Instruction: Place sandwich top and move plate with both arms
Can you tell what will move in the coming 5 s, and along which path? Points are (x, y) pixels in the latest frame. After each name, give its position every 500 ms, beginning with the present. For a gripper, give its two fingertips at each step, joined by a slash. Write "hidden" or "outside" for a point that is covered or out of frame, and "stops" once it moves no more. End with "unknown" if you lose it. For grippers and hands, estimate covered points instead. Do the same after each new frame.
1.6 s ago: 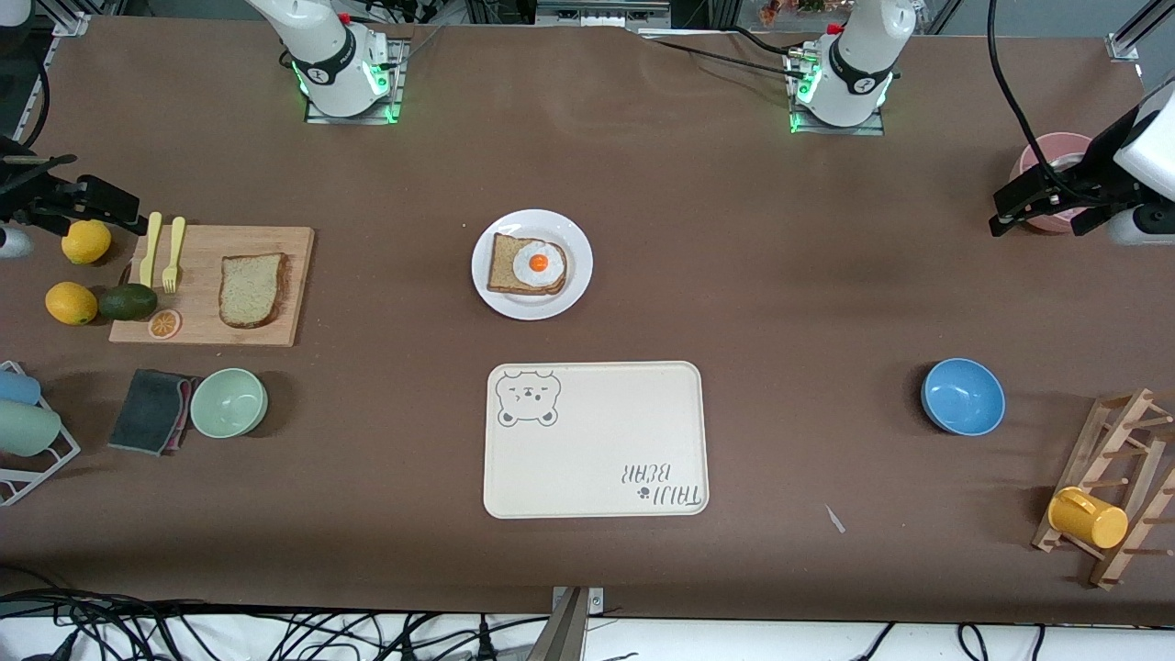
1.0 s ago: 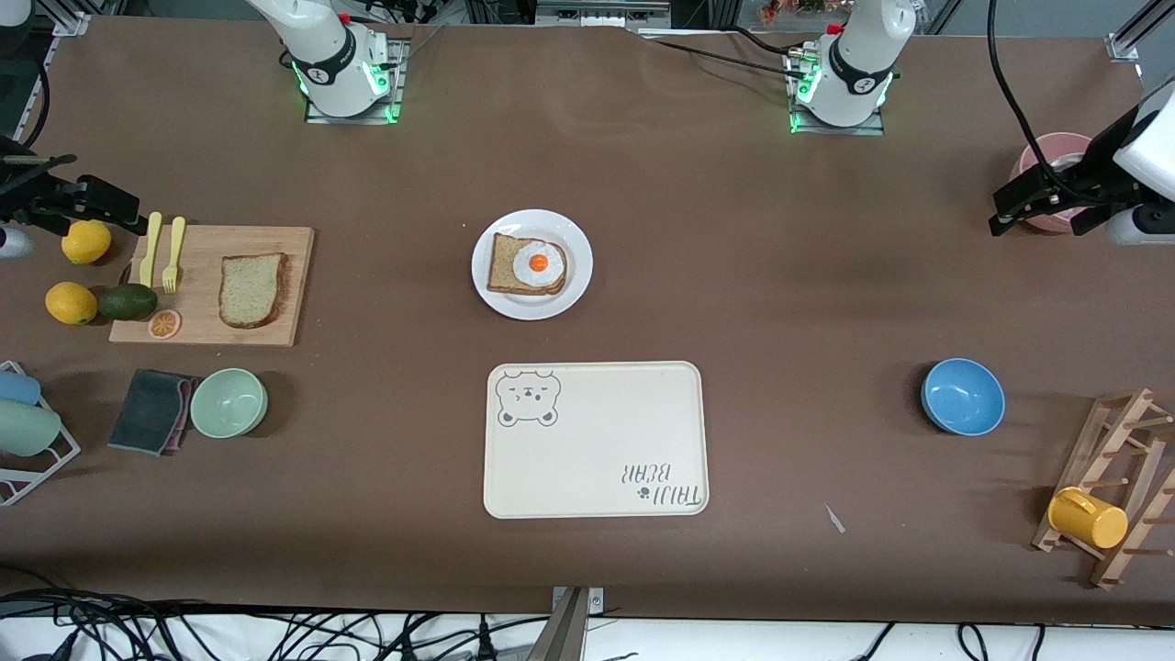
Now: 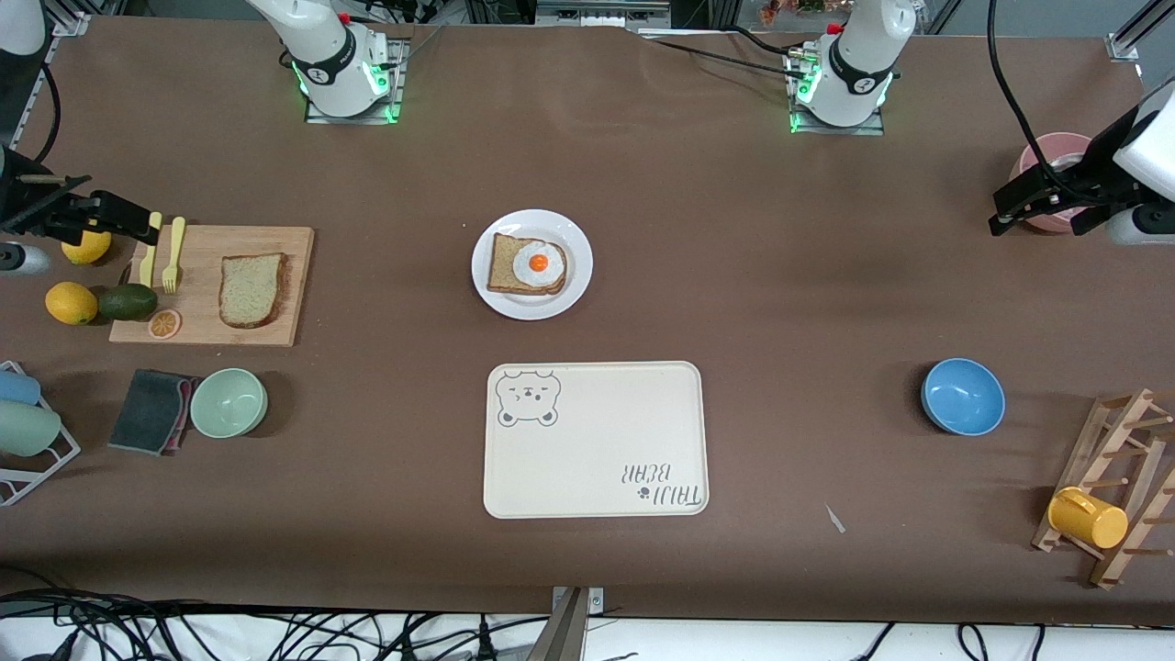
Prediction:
robot's right gripper: (84, 239)/(153, 239) (99, 252)/(166, 252) (87, 251)/(157, 252) (146, 276)/(210, 273) (213, 286)/(266, 287) (244, 283)/(282, 282) (257, 286)/(287, 285) (260, 289)/(286, 288) (268, 290)/(273, 290) (255, 294)/(259, 294) (250, 294)/(255, 294)

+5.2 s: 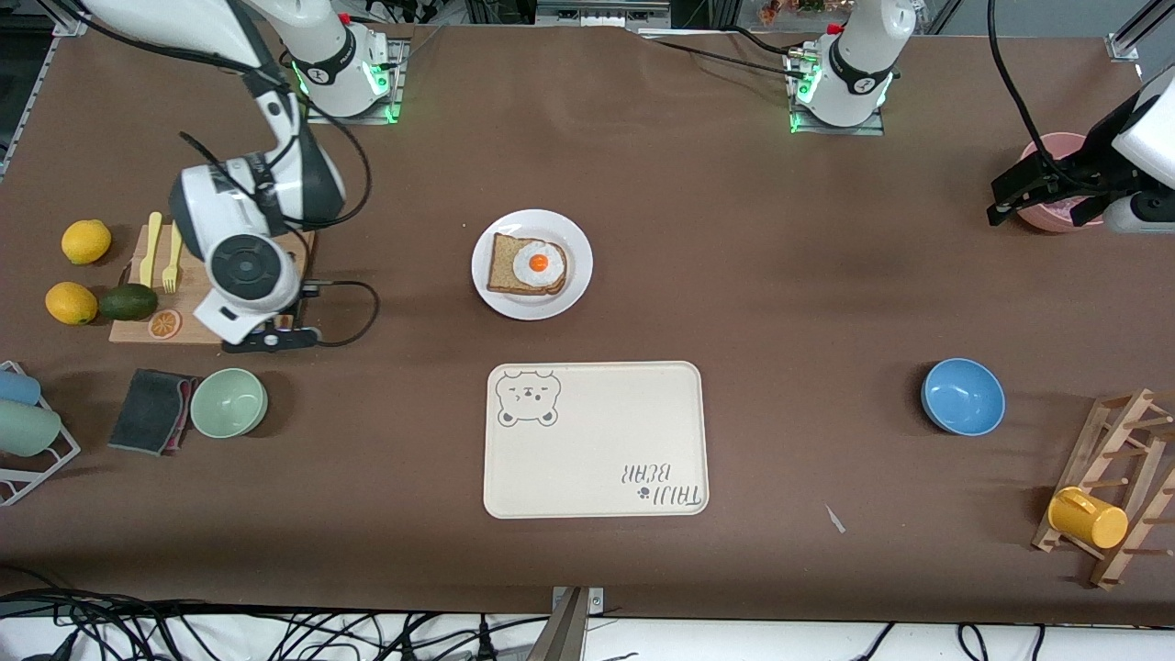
robot's left gripper: (992, 217)/(1070, 218) (992, 217)/(1070, 218) (992, 216)/(1070, 217) (992, 216)/(1070, 217) (990, 215)/(1068, 216) (985, 214)/(1063, 216) (986, 213)/(1063, 215) (988, 216)/(1066, 217) (964, 273)/(1036, 274) (906, 307)/(965, 308) (838, 332)/(885, 331)
robot's right gripper: (274, 295)/(279, 295) (372, 287)/(377, 288) (478, 260)/(482, 261) (539, 249)/(542, 250) (548, 251)/(553, 252) (531, 253)/(570, 264) (486, 283)/(539, 293) (365, 315)/(426, 319) (244, 314)/(309, 311) (156, 288)/(223, 291) (74, 233)/(145, 237)

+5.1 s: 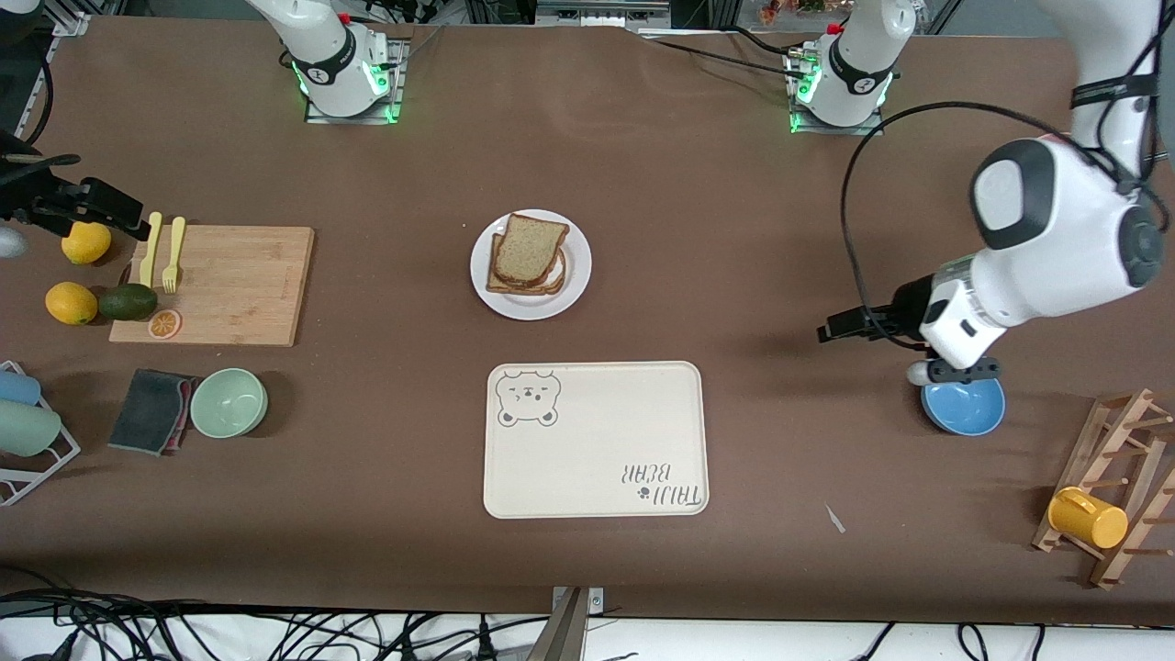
robot's left gripper: (821, 335)/(867, 334) (744, 337)/(784, 335) (690, 328)/(727, 326) (647, 306)/(683, 306) (598, 289)/(633, 294) (568, 279)/(603, 284) (571, 279)/(601, 286) (574, 277)/(598, 285) (567, 267)/(584, 272) (569, 264)/(576, 267) (573, 264)/(575, 265)

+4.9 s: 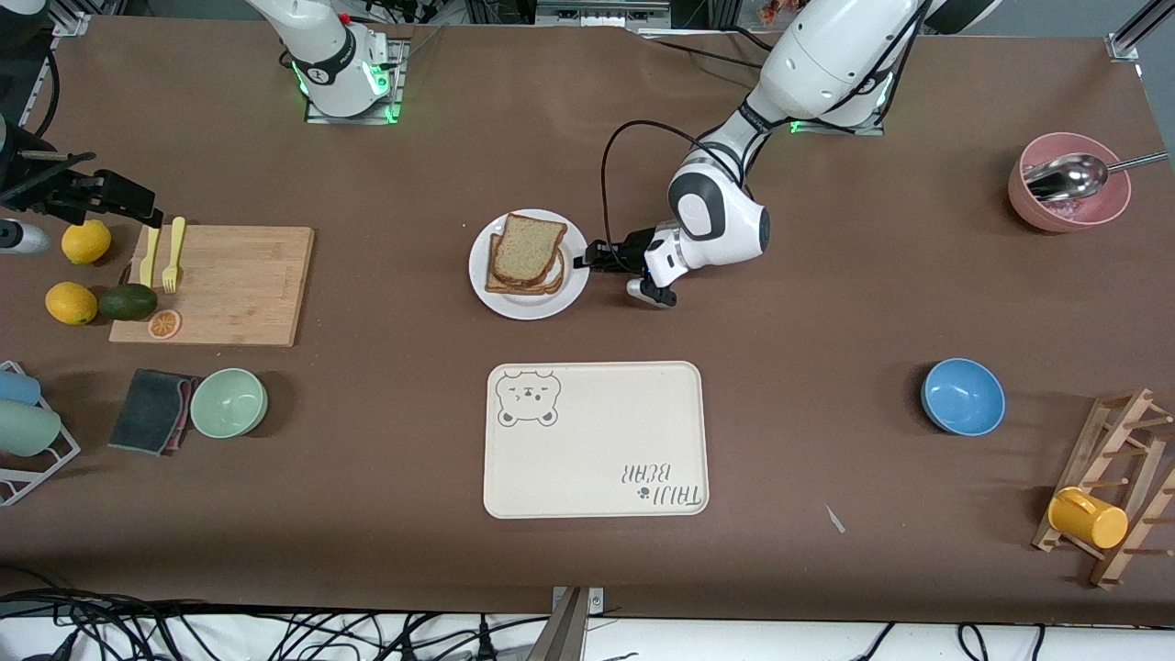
plain bread slice: (529, 250) (527, 253) (532, 271) (539, 294) (548, 332) (560, 379) (572, 404) (578, 410) stops
white round plate: (529, 264) (529, 266) (536, 282) (541, 307) (551, 345) (565, 393) (578, 417) (583, 424) stops
toast with fried egg: (525, 264) (525, 268) (532, 284) (538, 309) (546, 348) (558, 398) (572, 424) (577, 431) stops
robot's left gripper: (573, 264)/(576, 265) (573, 264)/(574, 265) (581, 278)/(582, 279) (589, 297)/(590, 297) (598, 333)/(599, 333) (612, 382)/(612, 382) (625, 403)/(626, 403) (632, 410)/(635, 411) (639, 418)/(650, 421) (656, 439)/(670, 438) (700, 445)/(724, 441)

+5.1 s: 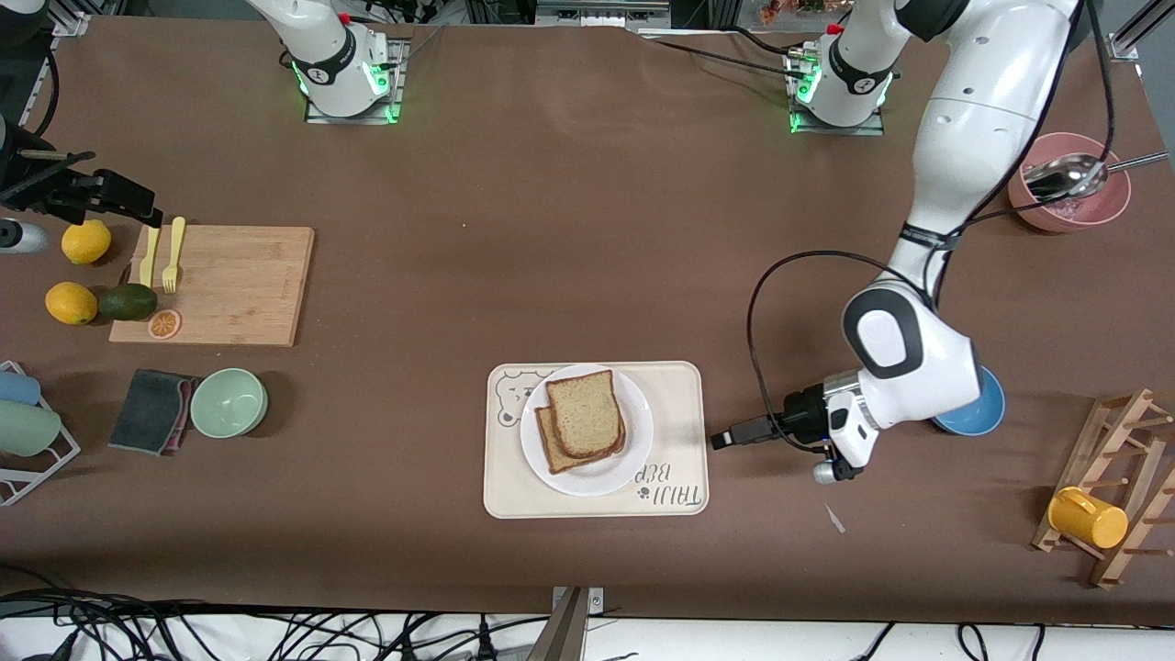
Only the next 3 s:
robot's left gripper: (709, 444)/(735, 440) (790, 435)/(825, 431) (889, 398)/(942, 395) (971, 342)/(1035, 335) (986, 290)/(1054, 283) stops

